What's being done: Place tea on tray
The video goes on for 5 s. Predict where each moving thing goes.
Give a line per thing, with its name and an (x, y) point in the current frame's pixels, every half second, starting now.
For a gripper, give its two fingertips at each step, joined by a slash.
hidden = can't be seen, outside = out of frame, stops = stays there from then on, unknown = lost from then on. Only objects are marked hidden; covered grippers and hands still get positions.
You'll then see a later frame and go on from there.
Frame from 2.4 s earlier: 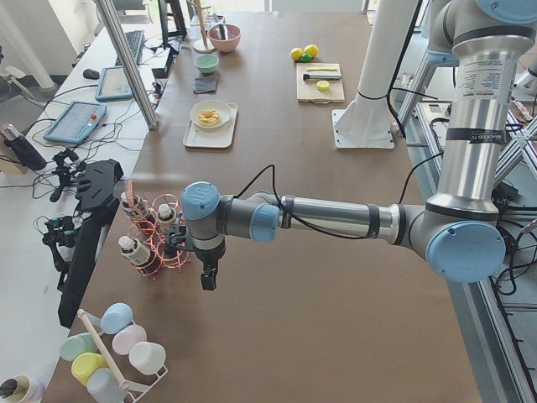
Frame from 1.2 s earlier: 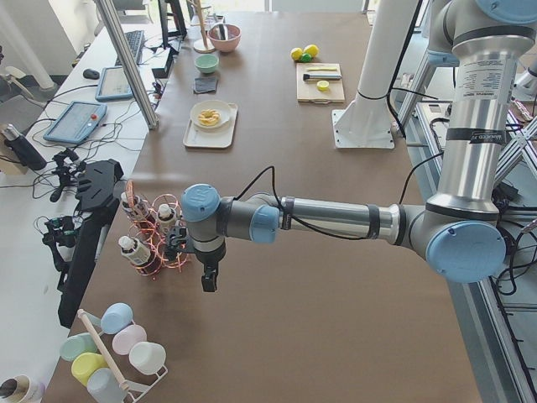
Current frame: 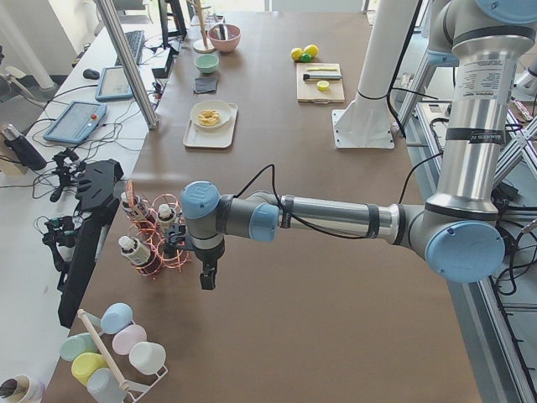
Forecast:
robot's left gripper: (212, 287)/(217, 259) (214, 292)/(219, 263) (203, 279)/(210, 251) (196, 237)/(207, 212) (196, 218)/(202, 195) (193, 217)/(194, 195) (175, 213)/(177, 192) (166, 214)/(170, 195) (164, 218)/(169, 200) (165, 215)/(167, 207) (159, 213)/(162, 206)

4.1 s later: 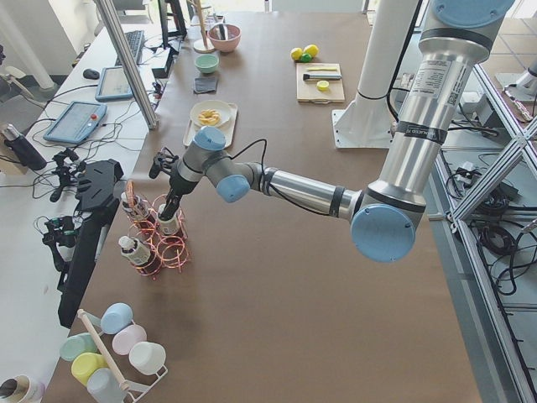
tea bottle with white cap: (170, 223) (166, 220) (162, 217) (158, 212) (163, 195) (173, 175) (196, 148) (225, 128) (254, 108) (265, 102) (269, 101)
robot's left gripper: (164, 218)/(169, 200) (164, 215)/(166, 208) (158, 213)/(161, 205) (146, 198)/(149, 190) (151, 177)/(154, 169) (168, 153)/(170, 146) (189, 131)/(191, 126) (221, 106)/(223, 100) (253, 93)/(254, 88) (267, 87)/(268, 83) (268, 88)/(270, 84)

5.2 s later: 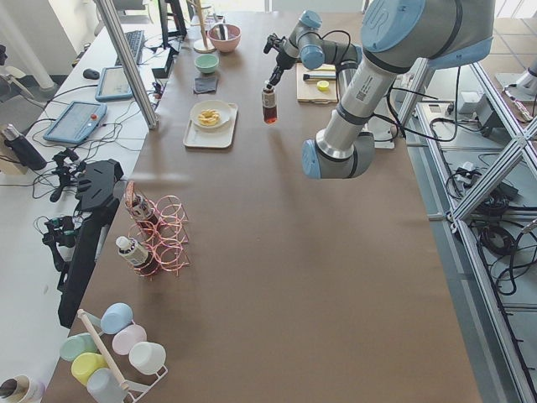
tea bottle with white cap: (269, 102) (268, 107) (266, 111) (265, 113) stops
robot's left gripper: (268, 90)/(269, 85) (266, 95)/(267, 91) (264, 98)/(265, 94) (264, 100)/(266, 94) (263, 96)/(268, 84) (232, 101)/(238, 88) (196, 140)/(206, 126) (182, 207)/(189, 187) (198, 258)/(203, 231) (209, 268)/(210, 239) (209, 274)/(212, 245)
robot's right gripper: outside outside outside outside outside outside (254, 0)/outside (247, 18)/(246, 12) (247, 41)/(246, 34) (250, 60)/(249, 53) (248, 78)/(249, 70)

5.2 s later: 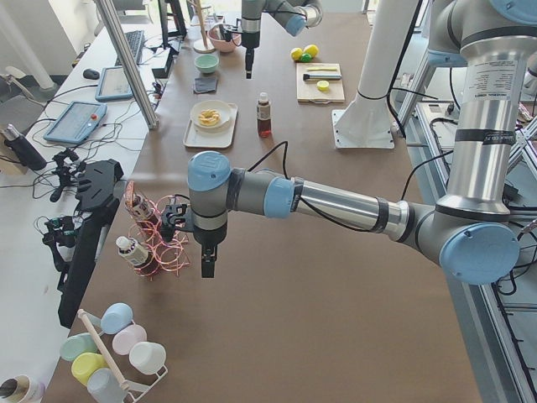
tea bottle with white cap: (263, 116) (263, 116) (263, 116) (263, 116) (263, 116) (261, 114) (251, 107) (241, 101) (226, 105) (213, 108) (211, 111)
robot's right gripper: (249, 84)/(250, 75) (255, 94)/(256, 83) (255, 101)/(256, 88) (258, 103)/(259, 91) (260, 105)/(261, 94) (259, 102)/(260, 97) (252, 91)/(252, 87) (238, 85)/(238, 80) (224, 90)/(225, 86) (207, 92)/(208, 88) (200, 97)/(202, 93)

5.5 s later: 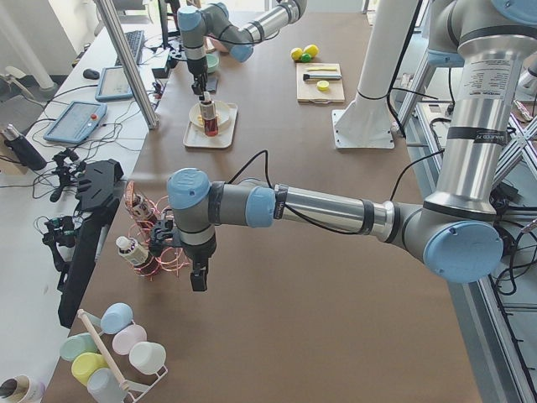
robot's left gripper: (203, 288)/(208, 258) (202, 288)/(207, 258) (202, 288)/(207, 258) (202, 287)/(207, 257) (199, 284)/(204, 255) (195, 282)/(201, 253) (194, 278)/(201, 250) (196, 280)/(202, 251) (199, 282)/(204, 254) (204, 286)/(209, 257) (203, 284)/(209, 255)
robot's right gripper: (202, 101)/(204, 96) (203, 105)/(204, 100) (201, 107)/(202, 102) (200, 106)/(202, 102) (200, 106)/(202, 102) (198, 108)/(202, 96) (198, 93)/(203, 81) (216, 63)/(219, 49) (237, 32)/(236, 19) (248, 9)/outside (261, 3)/outside

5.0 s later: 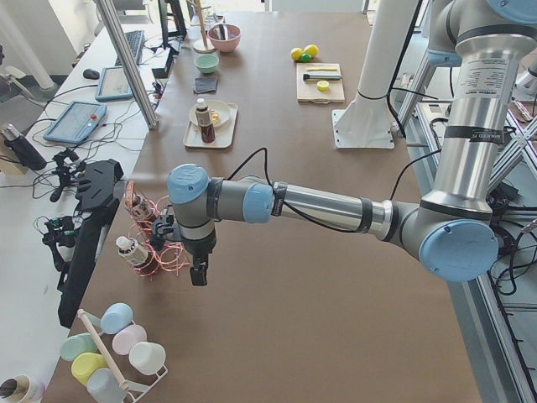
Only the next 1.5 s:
robot's right gripper: (261, 3)/outside (270, 5)/outside stops

